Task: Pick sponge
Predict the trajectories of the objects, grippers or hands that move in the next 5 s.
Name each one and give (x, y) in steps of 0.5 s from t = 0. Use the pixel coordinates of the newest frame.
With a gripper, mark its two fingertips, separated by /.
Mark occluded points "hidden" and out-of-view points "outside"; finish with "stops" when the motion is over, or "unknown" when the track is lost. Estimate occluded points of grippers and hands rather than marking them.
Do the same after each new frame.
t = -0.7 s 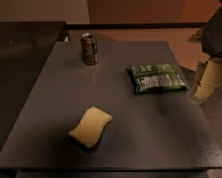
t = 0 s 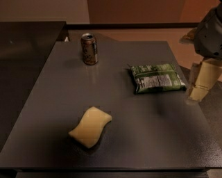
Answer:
yellow sponge: (91, 127) (91, 127) (91, 127) (91, 127) (91, 127) (91, 127) (91, 127) (90, 127) (88, 124) (87, 116) (88, 99)
robot gripper: (180, 41)/(190, 103) (156, 53)/(170, 113) (131, 64)/(150, 122) (112, 74)/(134, 131) (103, 81)/(125, 137) (94, 88)/(116, 143) (91, 90)/(113, 145) (91, 106)/(104, 137) (90, 110)/(99, 130) (90, 103)/(97, 120) (93, 87)/(100, 103)

